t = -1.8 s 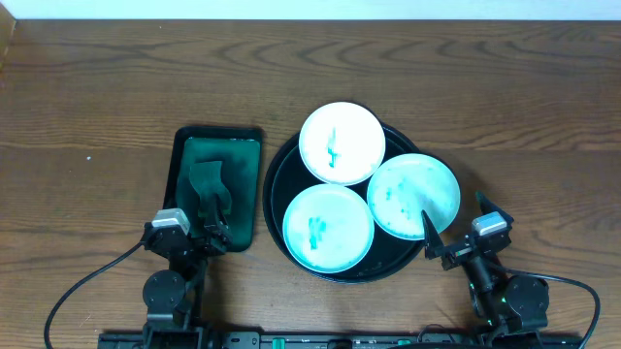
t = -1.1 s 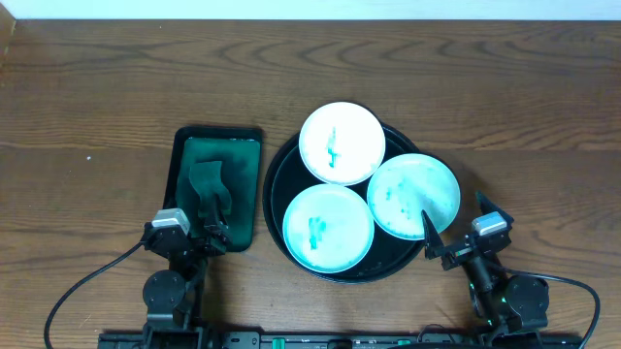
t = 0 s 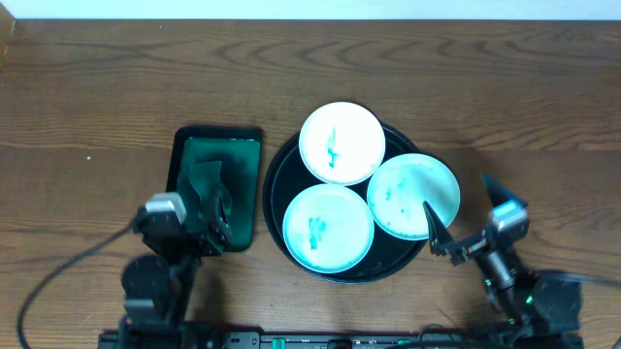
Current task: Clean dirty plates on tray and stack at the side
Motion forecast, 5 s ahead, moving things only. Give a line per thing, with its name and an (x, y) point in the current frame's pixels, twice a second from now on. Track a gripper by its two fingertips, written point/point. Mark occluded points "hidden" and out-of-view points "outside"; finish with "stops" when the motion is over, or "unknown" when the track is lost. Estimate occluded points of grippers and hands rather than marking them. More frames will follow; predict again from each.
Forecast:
mint green plate: (328, 228) (328, 228) (328, 228) (328, 228) (327, 226) (322, 215) stops
mint green plate: (413, 196) (413, 196) (413, 196) (414, 196) (416, 198) (417, 215) stops
white plate: (342, 142) (342, 142) (342, 142) (342, 142) (346, 142) (365, 141) stops
robot's left gripper: (177, 189)/(218, 187) (189, 160)/(230, 155) (193, 166)/(233, 161) (193, 166)/(233, 161) (192, 167)/(232, 161) (196, 187)/(223, 178) (211, 184)/(215, 182) (203, 191)/(226, 182) (218, 195)/(221, 194) (207, 184)/(210, 183) (207, 189)/(209, 188)
robot's right gripper: (425, 201)/(478, 175) (404, 129)/(449, 110) (355, 180)/(380, 170) (347, 205)/(364, 196) (359, 202)/(359, 202) stops

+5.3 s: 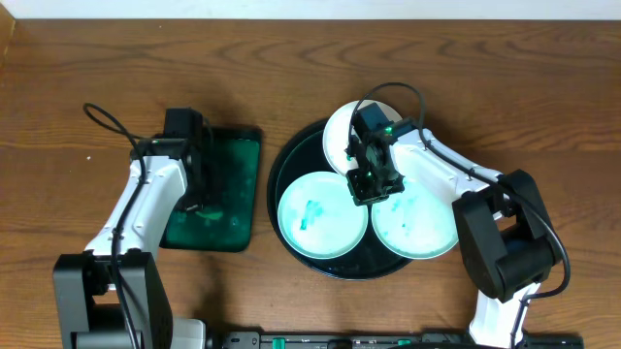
mint green plate: (322, 215) (322, 215) (323, 215) (324, 215) (324, 211) (324, 211) (322, 210) (325, 206) (337, 181) (284, 157) (231, 132)
white plate: (365, 141) (365, 141) (365, 141) (366, 141) (374, 141) (374, 141) (375, 142) (375, 141) stops
green sponge: (205, 192) (281, 192) (302, 204) (302, 209) (332, 208) (308, 212) (262, 201) (210, 188) (208, 208) stops
robot's left gripper: (212, 196)/(215, 195) (288, 193)/(290, 193) (323, 208)/(326, 207) (297, 216)/(299, 215) (351, 216)/(354, 215) (306, 227)/(309, 226) (269, 200)/(272, 199) (204, 185)/(207, 183) (185, 197)/(213, 179) (163, 188)/(197, 167) (160, 188)/(195, 166)
robot's right gripper: (362, 201)/(362, 201) (362, 201)/(362, 201) (363, 200)/(363, 200) (362, 200)/(362, 200) (364, 200)/(364, 200) (364, 200)/(364, 200) (363, 200)/(363, 200) (363, 199)/(363, 199) (377, 166)/(377, 166) (328, 114)/(328, 114) (255, 93)/(255, 93)

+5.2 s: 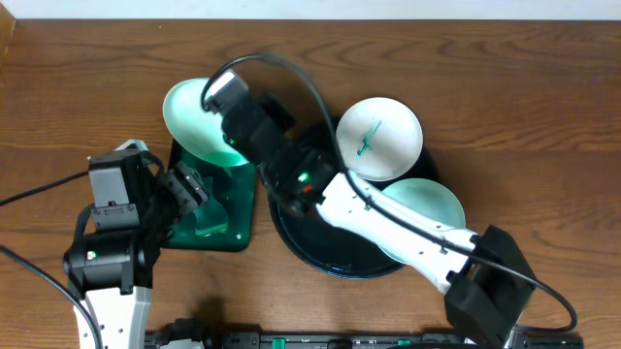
mint green plate: (210, 122) (214, 120) (213, 118) (213, 115) (214, 118) (234, 125) (342, 108) (461, 132) (484, 158) stops
mint green plate: (417, 222) (417, 222) (417, 222) (417, 222) (417, 222) (417, 222) (417, 222) (417, 222) (417, 222) (417, 222) (399, 200)
robot's right gripper: (247, 98)/(247, 98) (250, 101)/(250, 101) (243, 102)/(243, 102) (237, 101)/(237, 101) (237, 99)/(237, 99) (267, 112)/(267, 112) (410, 81)/(410, 81) (526, 163)/(526, 163) (504, 155)/(522, 169) (444, 200)/(471, 206) (447, 206)/(447, 206)

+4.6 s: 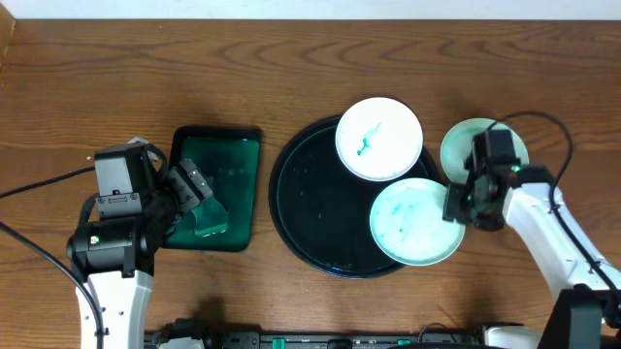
mint green plate: (417, 222) (395, 195) (337, 216) (344, 203) stops
white plate: (379, 139) (371, 135) (371, 135) (376, 125) (378, 121) (378, 121) (378, 121) (379, 120) (381, 116) (382, 112) (385, 107)
green sponge: (208, 207) (208, 207) (208, 207) (208, 207) (208, 206) (207, 204) (203, 199) (210, 196) (260, 195) (310, 195) (345, 193)
robot's left gripper: (162, 191)/(202, 166) (162, 192)/(202, 167) (163, 195)/(203, 169) (174, 196)/(209, 178) (191, 204)/(209, 193) (204, 198)/(206, 197) (192, 182)/(194, 181) (190, 179)/(192, 178) (228, 180)/(230, 179) (331, 182)/(333, 182) (362, 183)/(364, 183)
robot's right gripper: (446, 213)/(467, 218) (437, 189)/(437, 189) (374, 200)/(374, 200) (385, 184)/(385, 184) stops

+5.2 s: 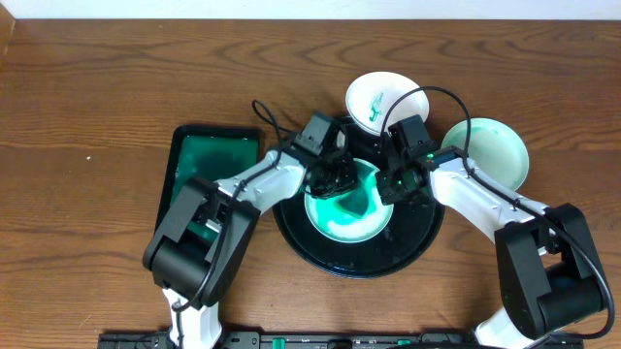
mint green plate: (348, 200) (341, 201) (344, 198) (344, 199) (340, 201) (337, 203) (340, 209) (309, 182) (256, 132) (228, 123) (215, 116)
green sponge: (349, 192) (315, 199) (336, 199) (343, 208) (316, 201) (257, 179) (213, 191) (206, 206) stops
robot's left gripper: (357, 185)/(359, 184) (313, 191)/(315, 190) (357, 188)/(359, 187) (359, 212)/(361, 212) (306, 194)/(308, 194) (258, 155)/(260, 154) (200, 189)/(206, 186) (169, 177)/(199, 156) (148, 180)/(182, 157) (152, 188)/(186, 164) (153, 188)/(187, 164)
robot's right gripper: (387, 189)/(387, 189) (381, 191)/(381, 191) (384, 192)/(384, 192) (384, 192)/(384, 192) (380, 194)/(380, 194) (379, 195)/(379, 195) (378, 195)/(378, 195) (375, 173)/(375, 173) (293, 99)/(293, 99) (247, 107)/(247, 107) (245, 96)/(245, 96)

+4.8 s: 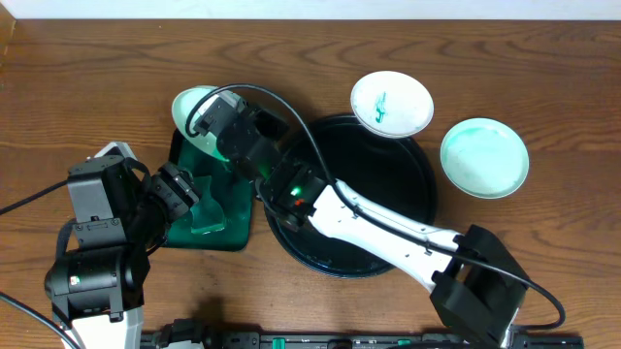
mint green plate: (215, 124) (213, 105) (210, 111) (210, 111) (211, 111) (212, 117) (230, 133) (354, 137) (479, 141) (495, 147) (485, 154)
robot's right gripper: (244, 101)/(244, 101) (246, 89)/(246, 89) (238, 96)/(238, 96) (238, 96)/(238, 96) (238, 96)/(238, 96) (239, 99)/(239, 99) (255, 103)/(255, 103) (378, 87)/(378, 87) (548, 148)/(548, 148) (530, 144)/(539, 153) (407, 97)/(444, 96)

